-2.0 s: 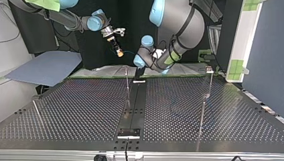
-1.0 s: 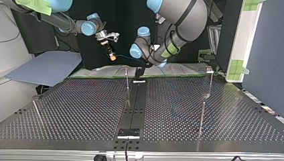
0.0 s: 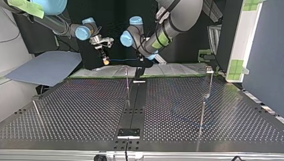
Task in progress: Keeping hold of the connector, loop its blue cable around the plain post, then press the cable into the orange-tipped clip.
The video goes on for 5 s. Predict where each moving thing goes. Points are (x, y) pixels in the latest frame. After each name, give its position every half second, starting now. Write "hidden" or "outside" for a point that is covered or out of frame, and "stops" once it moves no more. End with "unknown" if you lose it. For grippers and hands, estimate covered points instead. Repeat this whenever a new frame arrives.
blue cable with connector: (170, 87) (169, 87) (169, 88) (169, 89) (169, 90) (170, 91) (172, 93) (174, 94) stops
robot's left gripper: (142, 61) (141, 61) (139, 65) (138, 68) (140, 72) (142, 77) (143, 82) (145, 86) stops
robot's right gripper: (107, 62) (106, 62) (104, 64) (104, 66) (103, 67) (102, 69) (100, 73) (98, 77) (97, 78) stops

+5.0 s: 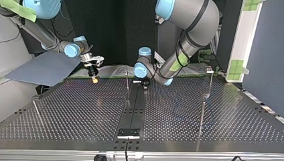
blue cable with connector: (174, 95) (174, 94) (173, 93) (172, 91) (170, 89) (169, 88) stops
robot's left gripper: (146, 88) (145, 86) (143, 82) (142, 74) (135, 71) (130, 67) (129, 67) (129, 66) (129, 66) (128, 66) (130, 68)

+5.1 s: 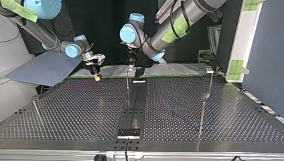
robot's left gripper: (131, 68) (134, 63) (140, 57) (145, 49) (148, 43) (154, 37) (153, 37) (155, 39) stops

